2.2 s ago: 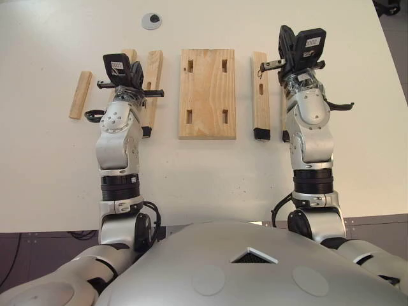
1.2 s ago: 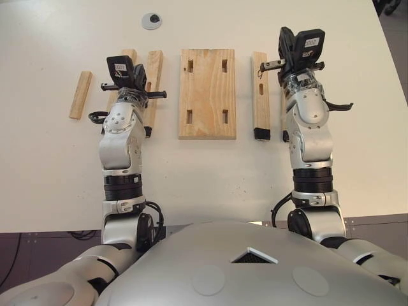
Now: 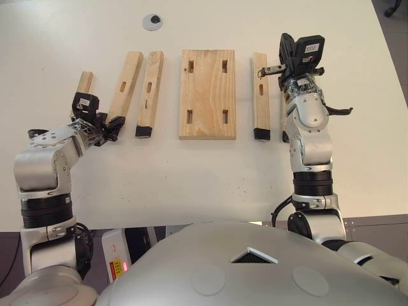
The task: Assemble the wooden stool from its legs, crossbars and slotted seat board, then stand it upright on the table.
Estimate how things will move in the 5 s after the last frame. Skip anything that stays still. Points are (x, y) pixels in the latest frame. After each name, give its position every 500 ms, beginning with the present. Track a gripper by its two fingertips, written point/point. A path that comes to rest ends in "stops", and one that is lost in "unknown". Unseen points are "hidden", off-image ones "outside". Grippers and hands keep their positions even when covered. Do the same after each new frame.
wooden leg with black tip: (122, 91) (124, 96) (156, 70) (187, 45) (214, 26) (183, 50) (118, 76) (116, 81) (122, 90) (114, 91) (113, 91)
wooden leg with pen stroke: (150, 94) (150, 94) (150, 94) (150, 94) (150, 94) (147, 94) (141, 95) (144, 96) (149, 96) stops
left gripper: (106, 114)/(124, 118) (111, 120)/(127, 124) (139, 95)/(158, 103) (167, 70)/(188, 82) (190, 53)/(213, 67) (163, 79)/(183, 90) (105, 103)/(123, 107) (102, 107)/(120, 111) (108, 115)/(127, 119) (64, 105)/(87, 106) (59, 106)/(80, 107)
right gripper: (283, 33)/(289, 34) (282, 34)/(288, 35) (277, 22)/(286, 23) (272, 10)/(285, 10) (269, 0)/(284, 0) (255, 16)/(272, 16) (233, 40)/(251, 41) (236, 42)/(256, 44) (235, 46)/(255, 47) (233, 54)/(252, 54) (231, 56)/(250, 55)

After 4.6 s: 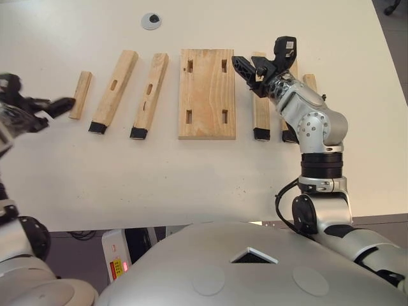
plain wooden crossbar: (80, 95) (81, 96) (84, 95) (134, 21) (215, 23) (219, 30) (225, 28) (268, 25) (312, 40) (318, 60) (318, 66)
left gripper: (51, 101)/(75, 101) (61, 107)/(81, 108) (73, 106)/(87, 108) (124, 23)/(141, 32) (198, 32)/(211, 45) (203, 40)/(215, 52) (192, 33)/(212, 48) (166, 34)/(193, 44) (137, 43)/(163, 45) (126, 49)/(146, 50) (126, 55)/(145, 55)
right gripper: (232, 57)/(251, 56) (231, 56)/(250, 55) (236, 52)/(256, 53) (229, 18)/(243, 17) (238, 12)/(236, 0) (240, 0)/(249, 0) (244, 0)/(251, 0) (288, 0)/(296, 0) (335, 15)/(343, 16) (339, 33)/(348, 35) (337, 40)/(346, 42)

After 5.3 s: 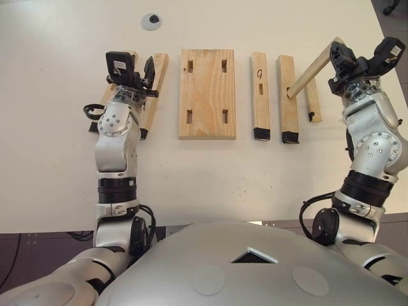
plain wooden crossbar: (315, 68) (315, 66) (316, 67) (319, 78) (320, 87) (314, 31) (286, 20) (324, 40) (343, 69) (336, 92) (326, 107)
wooden leg with black tip: (288, 99) (288, 99) (289, 99) (295, 110) (306, 133) (305, 131) (305, 131) (305, 131) (305, 131) (308, 134) (312, 139)
left gripper: (132, 55)/(152, 56) (135, 61)/(154, 62) (138, 60)/(157, 61) (140, 62)/(158, 63) (165, 55)/(182, 57) (278, 19)/(286, 24) (270, 46)/(277, 51) (215, 48)/(221, 48) (174, 60)/(179, 59) (171, 66)/(177, 66) (175, 68)/(180, 68)
right gripper: (333, 41)/(342, 43) (333, 39)/(342, 41) (332, 40)/(341, 42) (331, 52)/(342, 54) (327, 58)/(339, 59) (330, 0)/(340, 0) (305, 0)/(315, 0) (346, 15)/(357, 15) (362, 46)/(374, 43) (347, 68)/(358, 63) (327, 82)/(339, 78)

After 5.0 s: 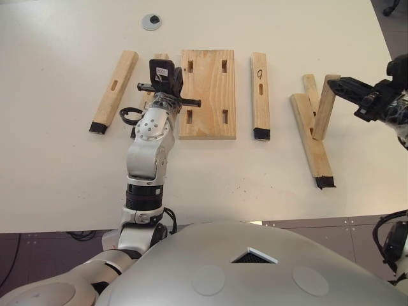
plain wooden crossbar: (326, 107) (321, 93) (308, 56) (289, 20) (275, 17) (307, 18) (322, 47) (323, 75) (313, 98) (304, 91) (303, 75)
wooden leg with black tip: (312, 139) (313, 133) (302, 125) (303, 125) (303, 125) (303, 125) (303, 125) (303, 125) (295, 126) (282, 129) (275, 119)
left gripper: (175, 68)/(180, 68) (183, 70)/(188, 71) (196, 67)/(201, 68) (278, 63)/(285, 65) (285, 64)/(293, 68) (259, 81)/(265, 84) (242, 79)/(248, 82) (252, 76)/(258, 77) (252, 78)/(258, 80) (255, 83)/(261, 85) (259, 94)/(265, 97)
right gripper: (327, 82)/(339, 78) (320, 66)/(332, 64) (309, 24)/(320, 24) (290, 4)/(302, 4) (290, 0)/(301, 0) (323, 0)/(334, 0) (333, 19)/(345, 16) (328, 50)/(343, 43) (310, 79)/(323, 72) (302, 72)/(316, 65) (303, 51)/(316, 46)

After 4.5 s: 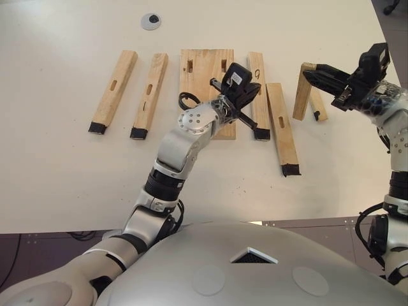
plain wooden crossbar: (304, 91) (303, 75) (303, 59) (299, 45) (284, 37) (268, 32) (275, 48) (281, 64) (291, 61) (309, 56) (312, 53)
wooden leg marked 9: (259, 96) (255, 96) (251, 96) (247, 96) (244, 94) stops
wooden leg with black tip: (282, 129) (275, 119) (268, 110) (262, 101) (261, 95) (261, 95) (261, 95) (261, 95) (273, 90) (297, 82) (298, 79)
left gripper: (255, 83)/(261, 85) (259, 94)/(265, 97) (264, 105)/(269, 108) (271, 102)/(276, 106) (280, 54)/(288, 59) (256, 57)/(263, 61) (234, 68)/(240, 72) (211, 80)/(217, 82) (215, 81)/(221, 83) stops
right gripper: (302, 72)/(316, 65) (303, 51)/(316, 46) (303, 31)/(316, 27) (301, 12)/(314, 10) (287, 3)/(301, 3) (278, 7)/(290, 7) (287, 25)/(299, 25) (296, 43)/(307, 43) (303, 42)/(314, 41) (312, 51)/(323, 49) (299, 86)/(315, 79)

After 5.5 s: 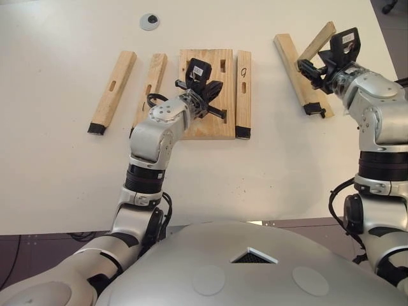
plain wooden crossbar: (316, 45) (317, 45) (317, 45) (311, 44) (298, 36) hidden hidden (255, 0) hidden (184, 43) (186, 54)
wooden leg with black tip: (297, 74) (297, 74) (297, 74) (294, 72) (278, 52) (251, 0) (237, 6) (219, 27) (167, 5) (148, 42) (142, 62)
left gripper: (217, 80)/(223, 82) (216, 82)/(222, 84) (218, 83)/(225, 85) (216, 78)/(222, 80) (195, 46)/(204, 47) (157, 0)/(175, 0) (163, 0)/(180, 0) (150, 0)/(168, 0) (89, 0)/(105, 0) (119, 14)/(131, 19) (136, 27)/(147, 36)
right gripper: (298, 61)/(319, 52) (293, 89)/(312, 80) (293, 90)/(314, 81) (293, 90)/(311, 82) (283, 72)/(300, 64) (270, 22)/(287, 11) (265, 28)/(282, 11) (265, 67)/(269, 43) (255, 76)/(256, 52) (255, 62)/(269, 41) (253, 61)/(272, 41)

